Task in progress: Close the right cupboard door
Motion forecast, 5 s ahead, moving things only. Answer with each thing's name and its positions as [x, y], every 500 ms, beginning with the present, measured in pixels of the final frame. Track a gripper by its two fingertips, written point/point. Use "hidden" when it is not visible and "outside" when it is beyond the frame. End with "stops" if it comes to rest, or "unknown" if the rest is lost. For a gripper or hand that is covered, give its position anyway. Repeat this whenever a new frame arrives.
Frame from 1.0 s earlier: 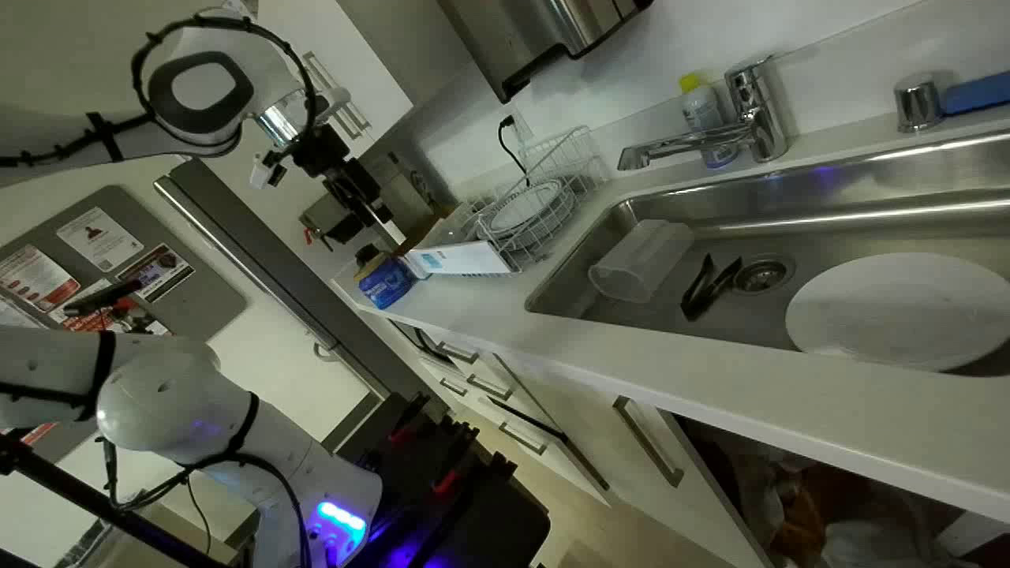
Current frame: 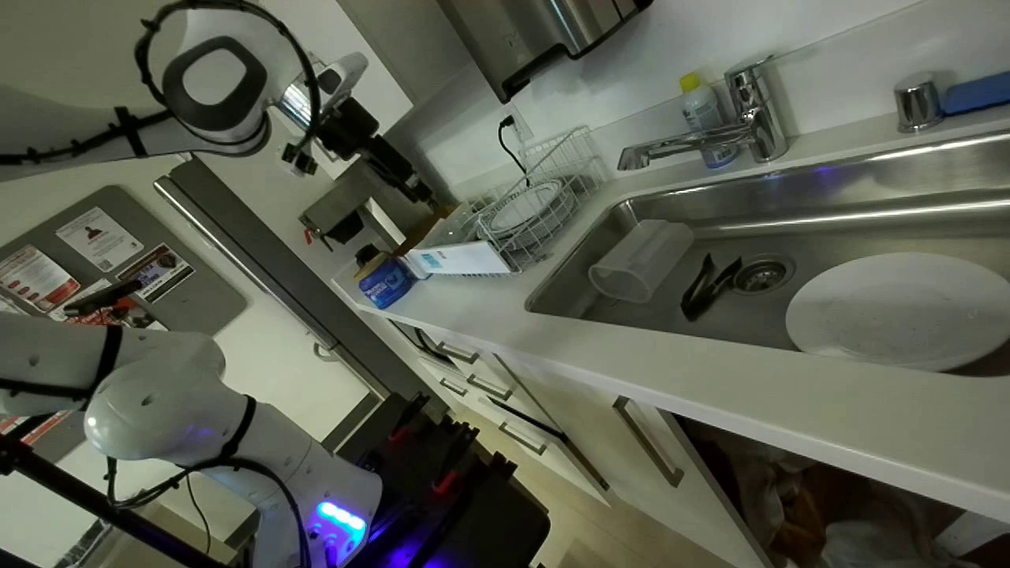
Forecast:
gripper: [428, 196]/[418, 198] [502, 258]/[503, 240] [531, 404]/[560, 349] [536, 415]/[565, 356] [583, 547]/[634, 441] outside outside outside outside outside [716, 521]/[716, 520]

